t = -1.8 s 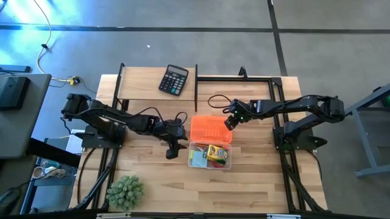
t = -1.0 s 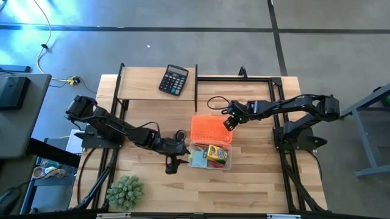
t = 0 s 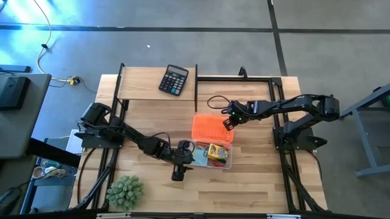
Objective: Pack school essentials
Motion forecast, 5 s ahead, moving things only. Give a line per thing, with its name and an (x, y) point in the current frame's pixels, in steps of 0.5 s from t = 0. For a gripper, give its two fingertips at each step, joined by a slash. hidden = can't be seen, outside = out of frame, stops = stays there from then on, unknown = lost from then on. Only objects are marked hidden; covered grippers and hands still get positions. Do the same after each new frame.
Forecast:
clear pencil box with orange lid: (211, 142) (211, 142) (210, 140) (208, 140) (207, 141) (207, 142) (207, 144) (205, 137) (203, 130) stops
robot's left gripper: (194, 161)/(193, 169) (193, 162)/(192, 166) (193, 163)/(192, 164) (193, 162)/(193, 162) (193, 161)/(193, 161) (193, 161)/(193, 161) (193, 159)/(193, 160) (194, 159)/(194, 159) (194, 155)/(194, 155) stops
robot's right gripper: (230, 120)/(232, 119) (230, 121)/(230, 121) (228, 118)/(228, 118) (227, 117)/(227, 117) (226, 119)/(226, 119) (226, 120)/(226, 120) (228, 124)/(228, 124) (227, 128)/(227, 128) (226, 139)/(226, 139) (226, 137)/(226, 137) (222, 113)/(222, 113)

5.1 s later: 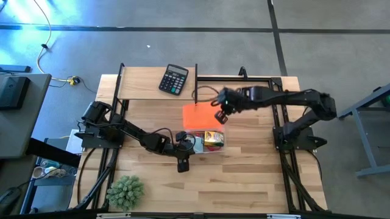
clear pencil box with orange lid: (204, 128) (205, 127) (205, 128) (205, 130) (205, 134) (205, 137) stops
robot's left gripper: (195, 153)/(195, 153) (195, 151)/(195, 151) (194, 151)/(194, 151) (194, 150)/(194, 150) (194, 152)/(194, 152) (193, 162)/(193, 163) (190, 168)/(190, 168) (189, 151)/(189, 151) (191, 143)/(191, 143) stops
robot's right gripper: (221, 109)/(221, 109) (219, 97)/(219, 97) (217, 102)/(217, 102) (214, 109)/(214, 109) (212, 124)/(212, 124) (212, 129)/(212, 129) (212, 135)/(212, 135) (215, 142)/(215, 142) stops

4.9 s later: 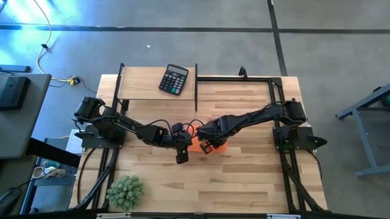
robot's left gripper: (191, 144)/(191, 144) (191, 146)/(191, 146) (190, 147)/(190, 148) (187, 146)/(187, 146) (178, 137)/(178, 137) (167, 138)/(167, 138) (157, 138)/(157, 138) (150, 135)/(150, 135) stops
robot's right gripper: (215, 145)/(215, 145) (215, 145)/(215, 145) (217, 142)/(217, 142) (217, 135)/(217, 135) (212, 128)/(212, 128) (213, 121)/(213, 121) (224, 113)/(224, 113) (234, 106)/(234, 106) (253, 96)/(253, 96) (267, 100)/(267, 100) (260, 119)/(260, 119)

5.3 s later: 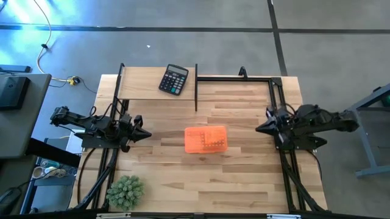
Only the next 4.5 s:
robot's right gripper: (256, 130)/(256, 130) (254, 134)/(254, 134) (247, 137)/(247, 137) stops

